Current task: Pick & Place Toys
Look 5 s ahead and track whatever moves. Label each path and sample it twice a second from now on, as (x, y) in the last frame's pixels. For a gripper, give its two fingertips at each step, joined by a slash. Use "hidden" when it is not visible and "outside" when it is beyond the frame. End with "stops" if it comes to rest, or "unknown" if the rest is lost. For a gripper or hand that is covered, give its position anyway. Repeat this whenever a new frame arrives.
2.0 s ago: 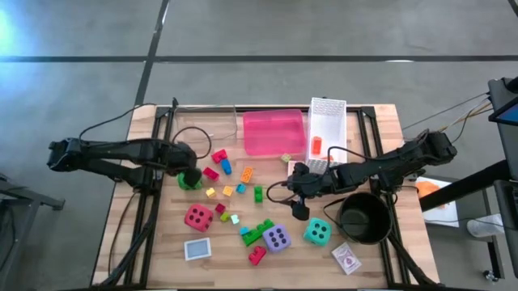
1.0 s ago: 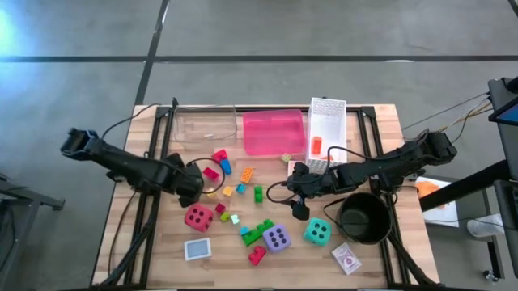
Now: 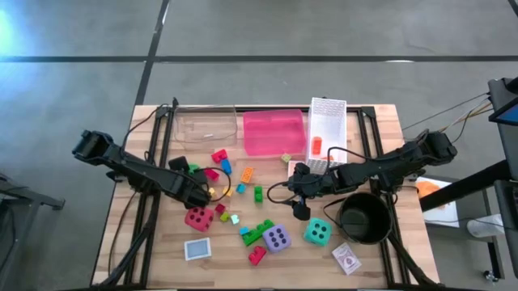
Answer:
green foam die: (193, 175) (194, 171) (195, 168) (193, 163) (189, 157) (185, 151) (183, 147) (182, 144) (182, 141) (181, 139) (183, 129)
robot's left gripper: (188, 171)/(194, 185) (190, 174)/(193, 182) (192, 173)/(195, 179) (197, 162)/(200, 166) (191, 155)/(194, 159) (184, 153)/(187, 156) (184, 149)/(187, 152) (183, 146)/(186, 149) (182, 144)/(186, 148) (182, 143)/(185, 146) (183, 134)/(186, 138)

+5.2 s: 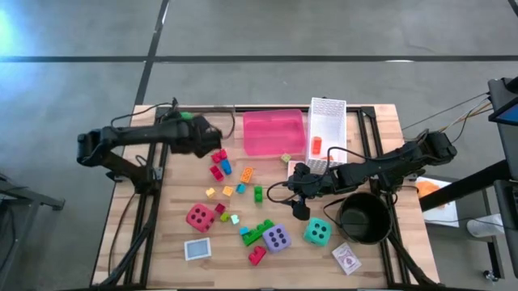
green foam die: (185, 123) (206, 119) (195, 123) (189, 127) stops
robot's left gripper: (187, 125)/(191, 128) (204, 112)/(208, 114) (191, 117)/(195, 119) (190, 124)/(193, 126) (189, 128)/(192, 131) (187, 127)/(196, 133) (187, 123)/(199, 132) (184, 129)/(196, 141) (189, 158)/(201, 171) (189, 204)/(193, 223) (190, 227)/(192, 246)

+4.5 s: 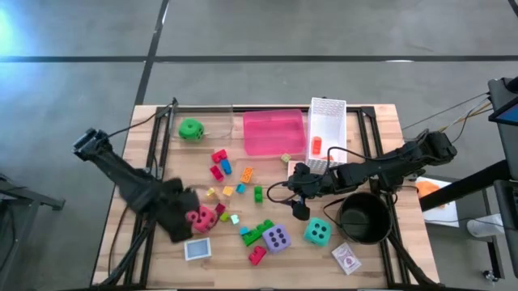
robot's left gripper: (189, 204)/(193, 223) (190, 227)/(192, 246) (190, 237)/(191, 256) (190, 237)/(191, 255) (192, 238)/(192, 257) (194, 241)/(195, 262) (192, 240)/(195, 258) (194, 240)/(195, 258) (194, 242)/(196, 261) stops

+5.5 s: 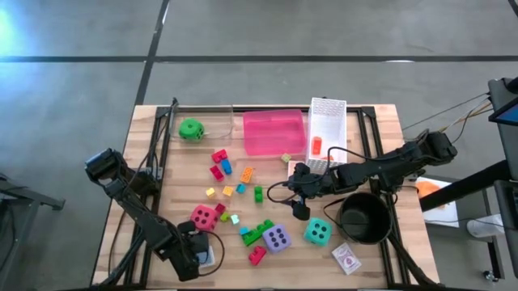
robot's left gripper: (197, 249)/(197, 258) (196, 251)/(196, 252) (196, 251)/(197, 252) (195, 245)/(197, 261) (200, 252)/(201, 266) (196, 252)/(199, 263) (195, 245)/(202, 265) (196, 245)/(203, 266) (198, 243)/(204, 265) (201, 246)/(206, 269) (199, 242)/(203, 265)

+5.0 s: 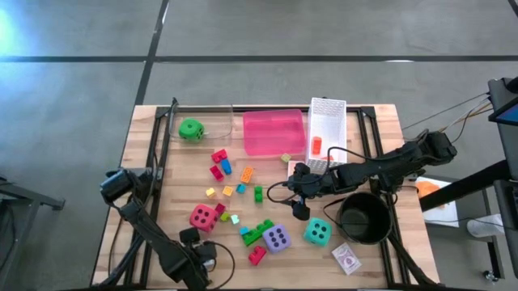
blue deck of cards: (202, 258) (202, 257) (203, 255) (205, 252) (211, 236) (220, 208) (228, 192) (235, 192) (240, 196) stops
robot's left gripper: (199, 243)/(204, 266) (199, 242)/(204, 264) (202, 247)/(206, 265) (203, 246)/(208, 263) (215, 222)/(221, 239) (221, 192)/(227, 206) (229, 185)/(234, 200) (240, 192)/(241, 206) (244, 194)/(242, 207) (245, 196)/(241, 210) (245, 197)/(240, 211)
robot's right gripper: (281, 203)/(283, 187) (281, 203)/(283, 187) (281, 203)/(283, 187) (281, 203)/(283, 187) (281, 203)/(283, 187) (281, 203)/(283, 187) (274, 199)/(276, 183) (266, 201)/(262, 183) (254, 207)/(245, 190) (246, 210)/(237, 195) (242, 203)/(240, 201)

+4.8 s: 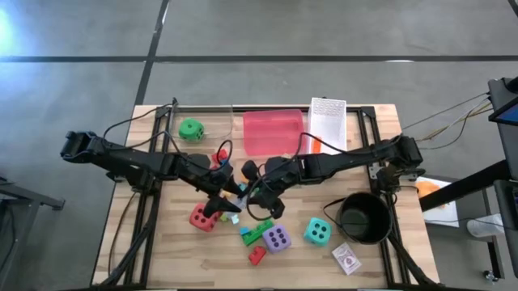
blue deck of cards: (241, 200) (244, 200) (249, 189) (250, 155) (264, 127) (267, 125) hidden hidden hidden hidden hidden
robot's left gripper: (244, 197)/(240, 211) (245, 195)/(240, 213) (237, 194)/(232, 210) (230, 183)/(229, 199) (230, 189)/(230, 190) (231, 181)/(231, 182) (225, 183)/(225, 183) stops
robot's right gripper: (242, 203)/(239, 199) (244, 203)/(242, 200) (251, 204)/(249, 201) (258, 154)/(259, 151) (267, 127)/(269, 125) (272, 128)/(274, 126) (268, 137)/(270, 136) (269, 135)/(271, 134) (267, 139)/(273, 134) (269, 136)/(276, 131) (272, 134)/(275, 132)

